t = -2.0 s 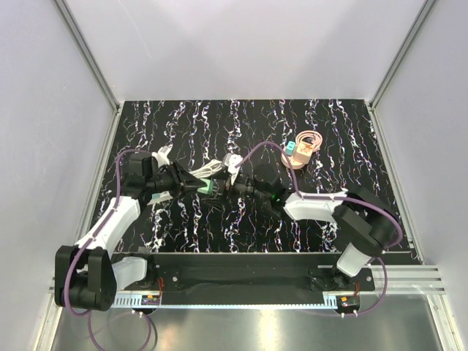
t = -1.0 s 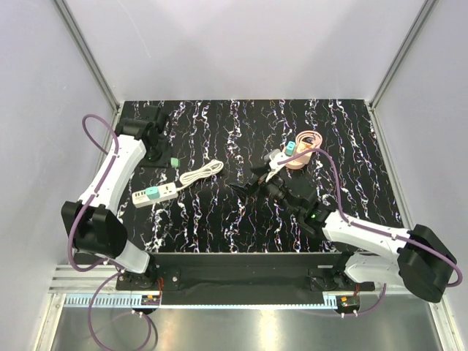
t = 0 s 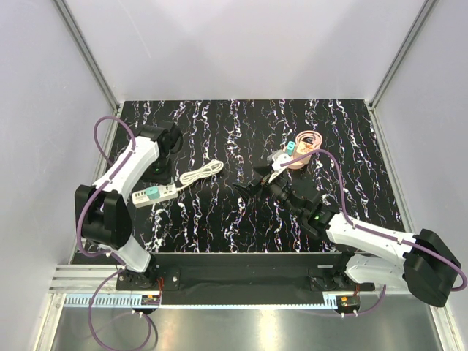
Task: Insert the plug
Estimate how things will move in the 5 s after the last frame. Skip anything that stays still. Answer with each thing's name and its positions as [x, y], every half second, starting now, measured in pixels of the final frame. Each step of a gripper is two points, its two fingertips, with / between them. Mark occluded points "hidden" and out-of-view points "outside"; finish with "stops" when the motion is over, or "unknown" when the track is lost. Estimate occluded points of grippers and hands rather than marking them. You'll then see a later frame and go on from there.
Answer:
robot's left gripper: [164, 183]/[164, 177] [164, 189]/[164, 183] [162, 191]/[162, 185] [163, 192]/[163, 186] stops

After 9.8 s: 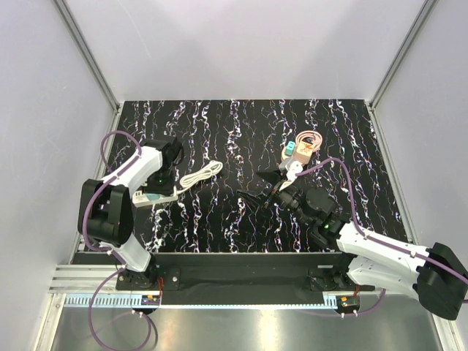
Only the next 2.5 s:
robot's left gripper: [167, 196]/[166, 190] [167, 198]/[167, 192] [167, 197]/[166, 191] [160, 208]/[158, 187] [161, 174]/[167, 150] [195, 157]/[215, 153]
robot's right gripper: [238, 189]/[255, 172] [238, 190]/[255, 172] [238, 190]/[254, 173] [237, 190]/[254, 172] [235, 183]/[253, 169] [268, 168]/[292, 169]

